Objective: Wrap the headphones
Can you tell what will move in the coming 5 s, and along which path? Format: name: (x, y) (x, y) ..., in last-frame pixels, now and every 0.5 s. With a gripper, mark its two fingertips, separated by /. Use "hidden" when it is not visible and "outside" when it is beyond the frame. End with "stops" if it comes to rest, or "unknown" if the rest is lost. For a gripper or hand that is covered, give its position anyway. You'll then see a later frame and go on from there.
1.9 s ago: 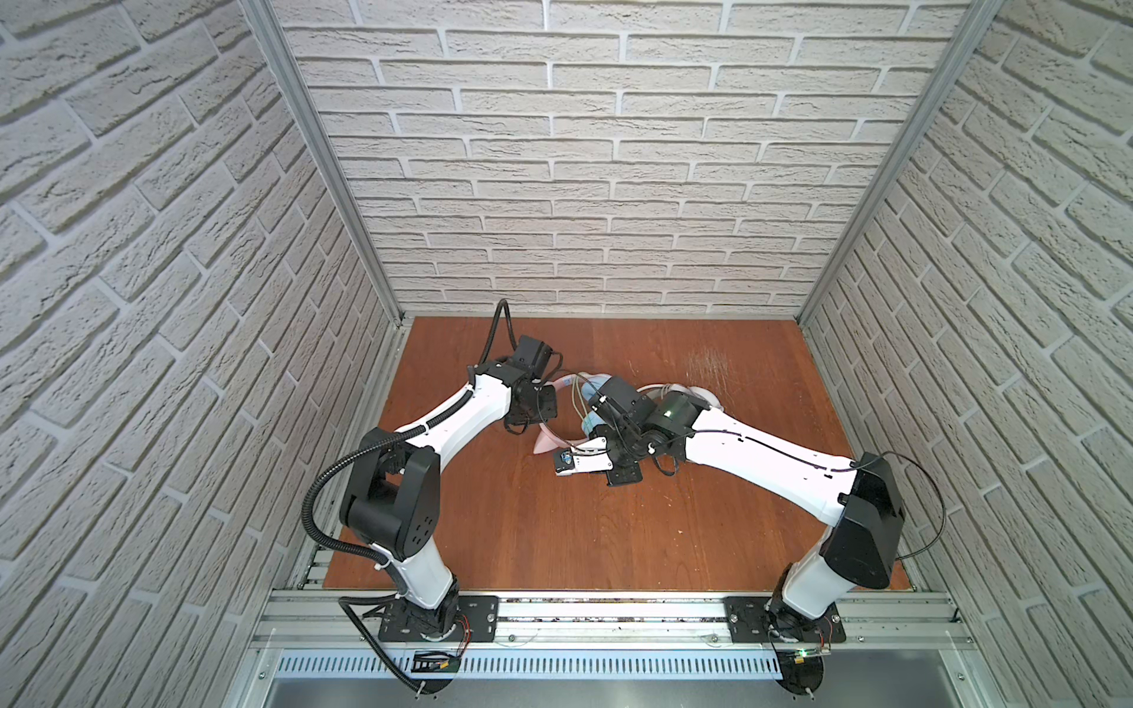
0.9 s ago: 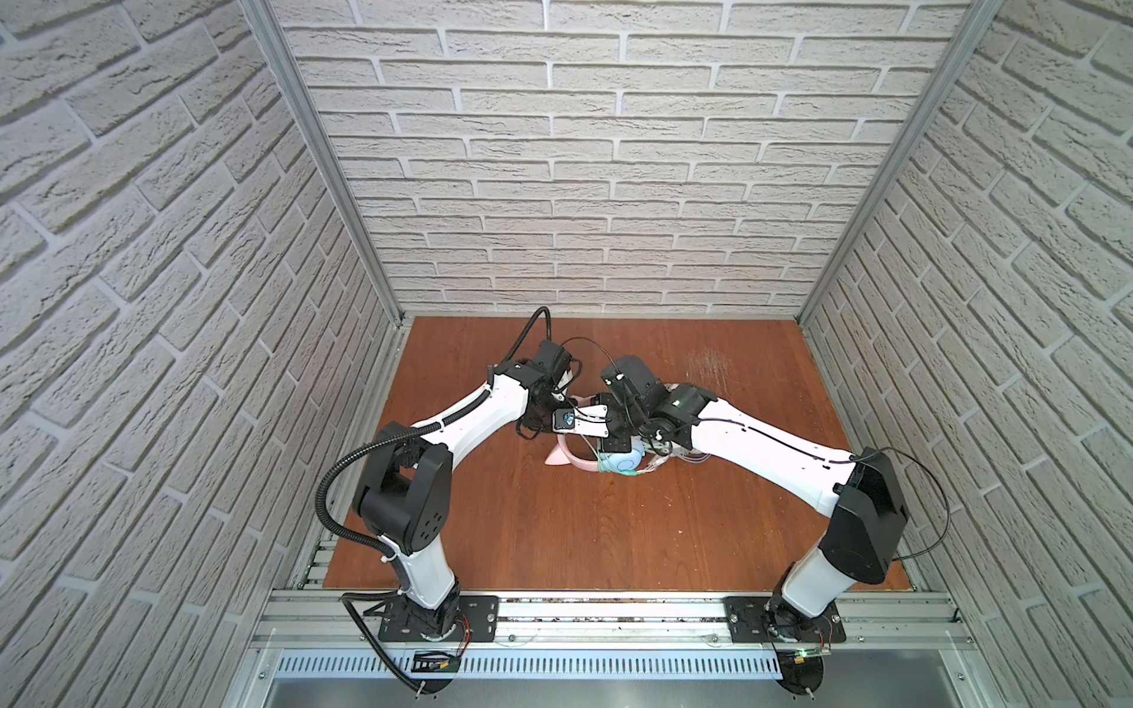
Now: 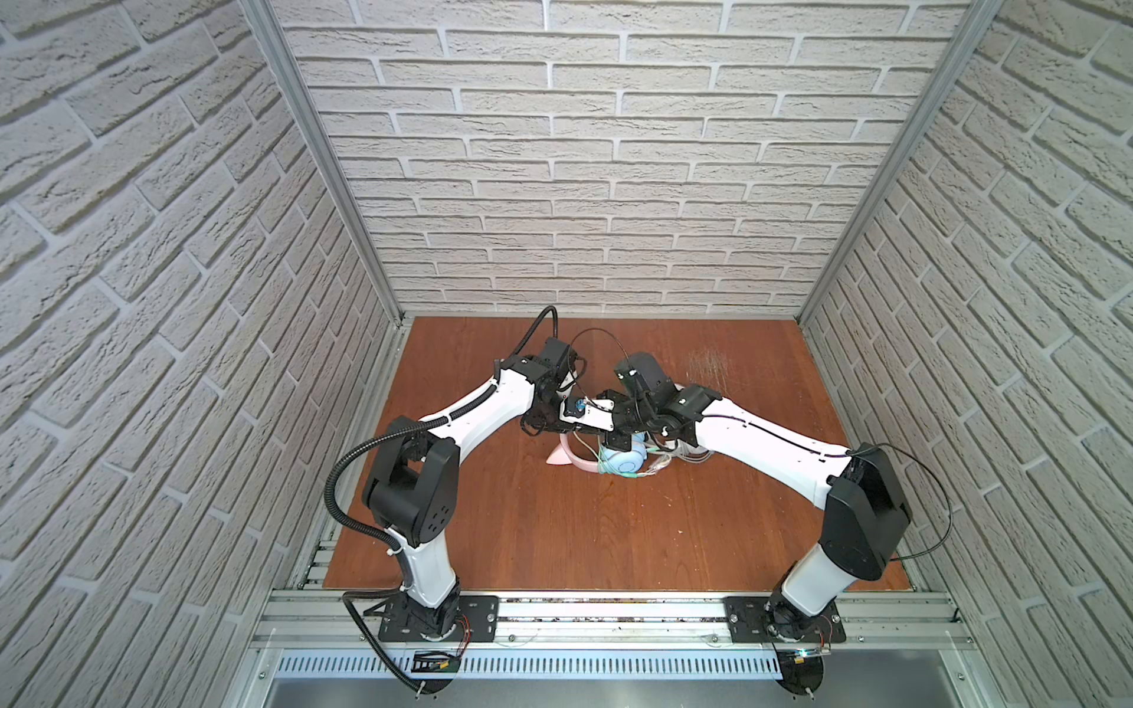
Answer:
right gripper: (600, 444)/(605, 448) (602, 448)/(607, 451) (595, 438)/(601, 442) (589, 429)/(595, 434) (587, 434)/(592, 439) (589, 432)/(597, 440) (600, 435)/(617, 449) (599, 470)/(626, 480) (582, 525)/(615, 520) (573, 529)/(600, 522) (568, 525)/(591, 517)

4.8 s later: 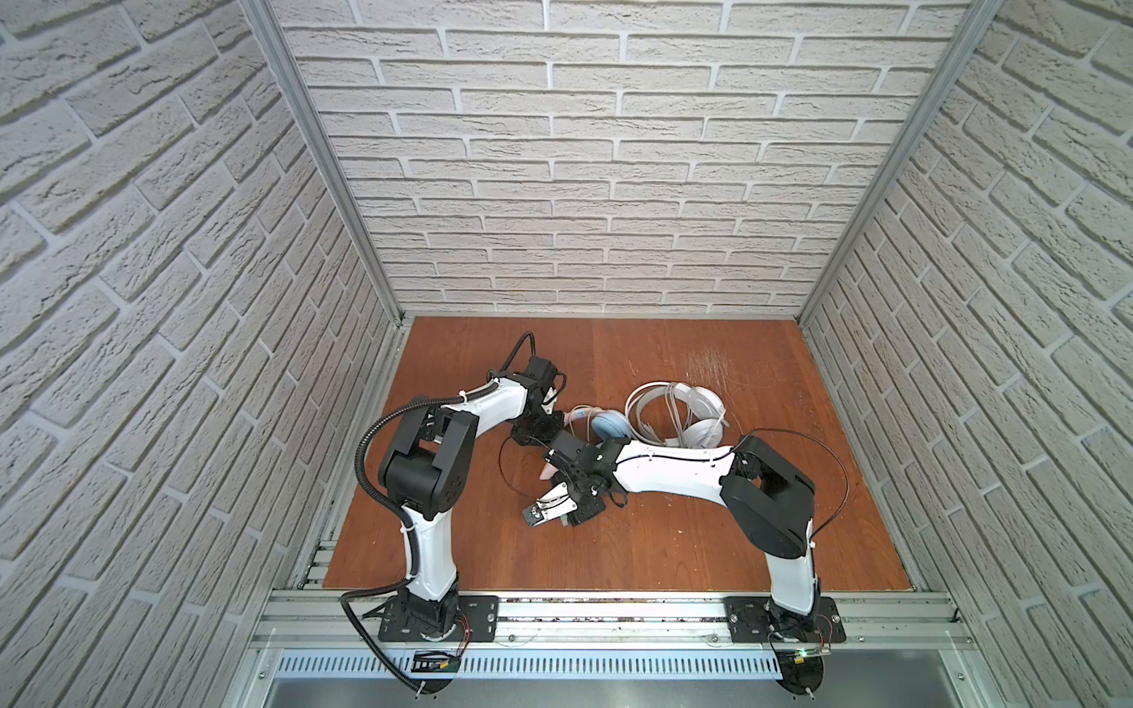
right gripper: (570, 526)/(595, 517) (565, 524)/(582, 517) (568, 524)/(575, 520) (581, 496)/(588, 497) (585, 470)/(593, 475) (572, 453)/(579, 460) (566, 455)/(574, 460) (561, 456)/(568, 462) (562, 455)/(569, 461) (566, 453)/(574, 458) (565, 441)/(575, 451)

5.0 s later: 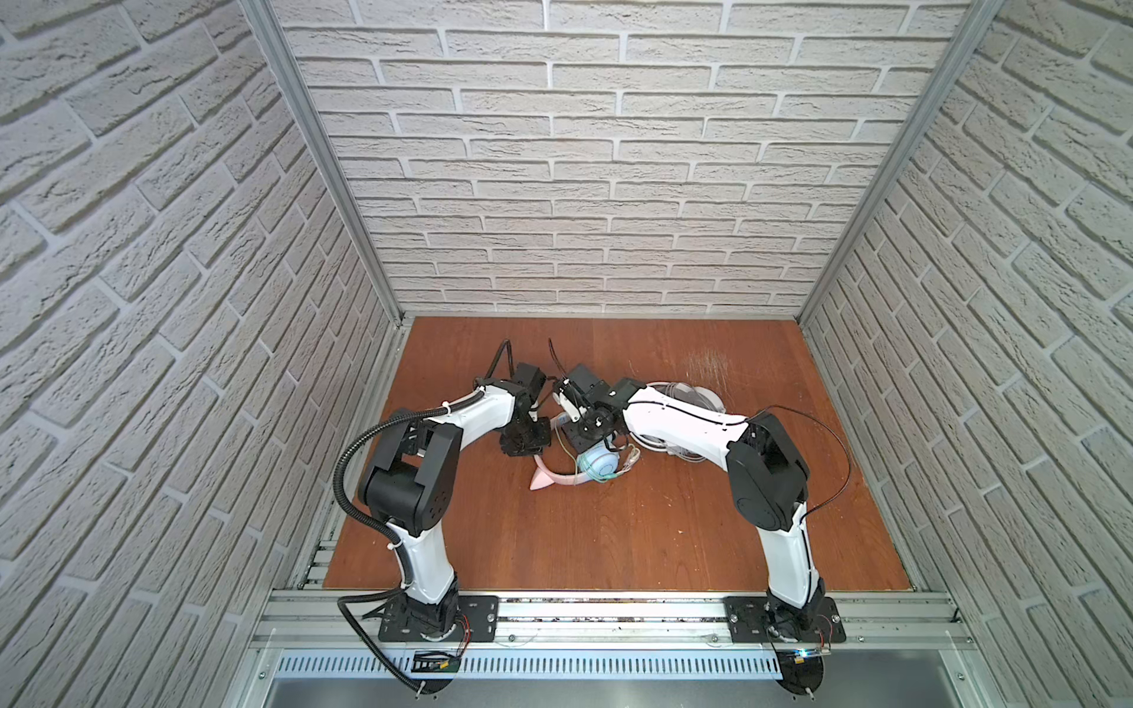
left gripper: (538, 451)/(544, 442) (540, 451)/(545, 442) (541, 452)/(546, 444) (542, 453)/(547, 444) (541, 453)/(547, 444) (534, 455)/(539, 444) (526, 450)/(531, 439) (525, 435)/(529, 421) (506, 430)/(505, 407) (494, 431)/(489, 403) (488, 434)/(483, 406)
right gripper: (565, 441)/(575, 451) (556, 441)/(570, 455) (561, 429)/(577, 448) (577, 417)/(591, 444) (594, 439)/(618, 462) (611, 467)/(640, 486) (591, 511)/(622, 519) (578, 532)/(605, 536) (575, 533)/(602, 530) (571, 535)/(599, 527) (568, 537)/(593, 528)

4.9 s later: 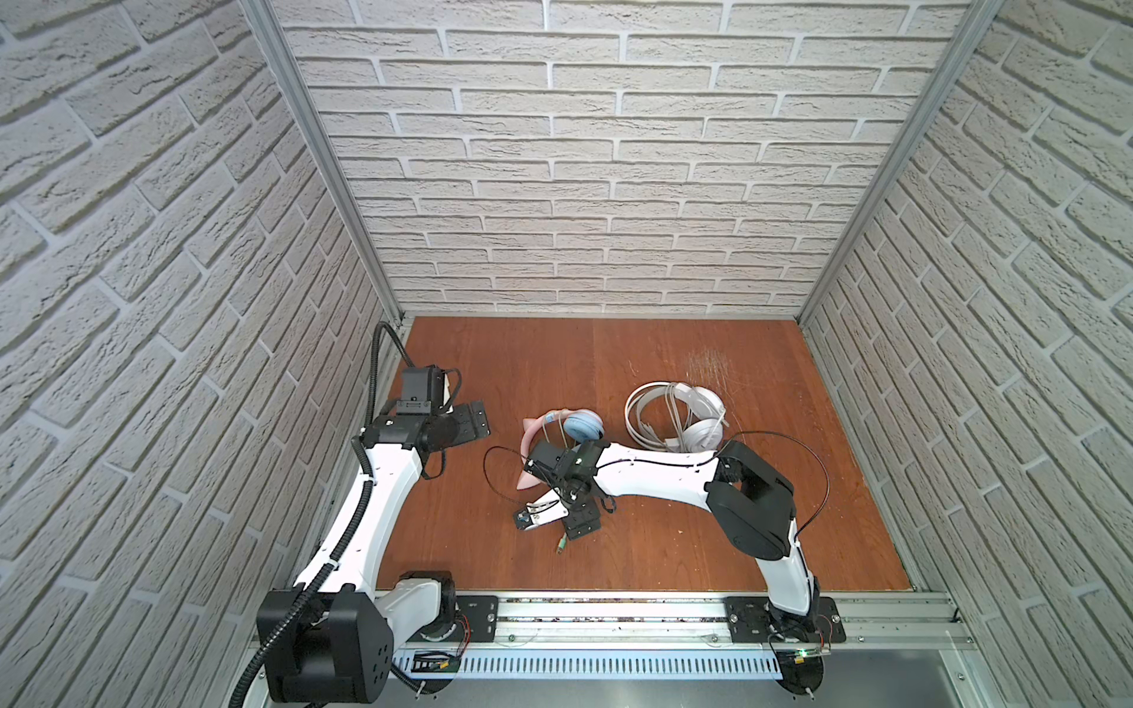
left gripper: (489, 434)/(483, 405) (487, 435)/(481, 406) (485, 435)/(480, 407) (490, 440)/(484, 412) (494, 443)/(488, 415) (498, 446)/(493, 418) (509, 450)/(507, 424) (529, 455)/(531, 430) (535, 461)/(536, 442) (538, 456)/(538, 440) (539, 447)/(539, 434)
right gripper: (568, 538)/(595, 527) (567, 535)/(587, 528) (566, 533)/(577, 529) (561, 513)/(570, 515) (555, 495)/(563, 501) (550, 479)/(557, 484) (548, 467)/(555, 472) (545, 466)/(552, 471) (544, 464)/(551, 469) (547, 453)/(554, 462) (552, 441)/(559, 453)

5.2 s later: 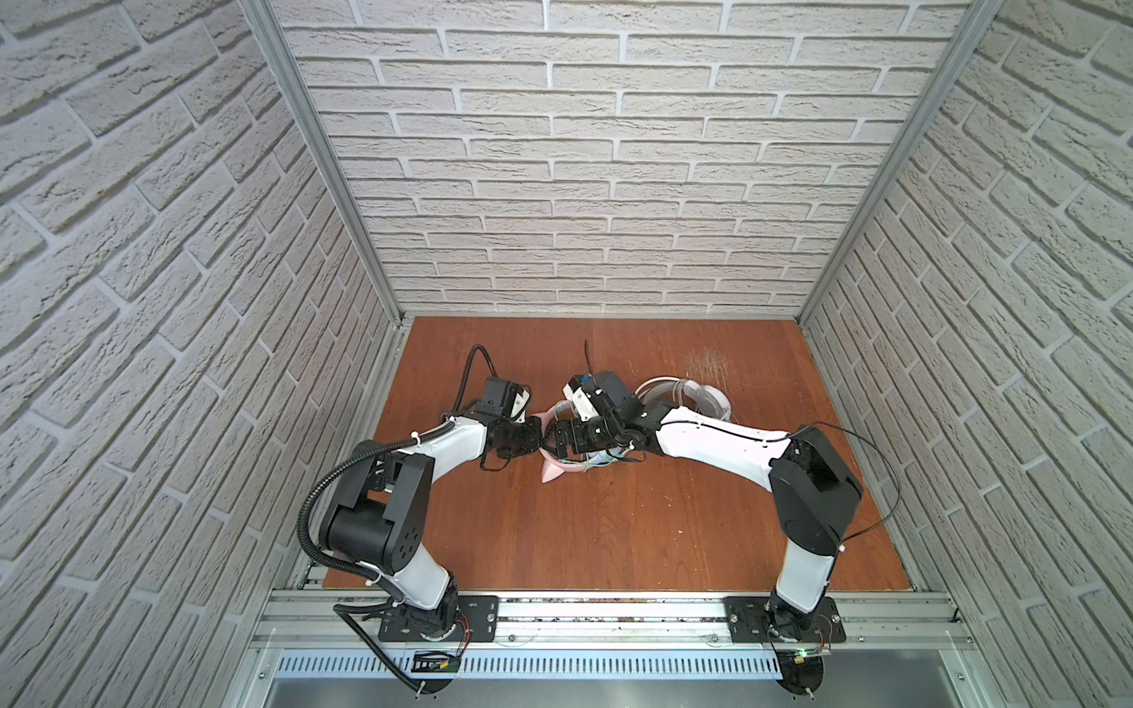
pink and blue cat-ear headphones: (586, 435) (582, 432) (559, 430) stops
left gripper: (540, 444)/(540, 432) (538, 435)/(540, 425) (521, 432)/(524, 421) (517, 421)/(524, 412) (524, 391)/(524, 363) (499, 414)/(498, 384) (486, 423)/(482, 396) (466, 446)/(468, 422) (463, 442)/(465, 420) (467, 432)/(464, 407) (471, 432)/(467, 407)
right gripper: (554, 435)/(561, 450) (574, 418)/(582, 444) (612, 414)/(625, 439) (706, 384)/(710, 412) (738, 384)/(738, 412) (720, 382)/(720, 409) (718, 381)/(719, 409) (742, 394)/(738, 422) (732, 419)/(729, 444) (720, 419)/(719, 442) (710, 421)/(712, 446)

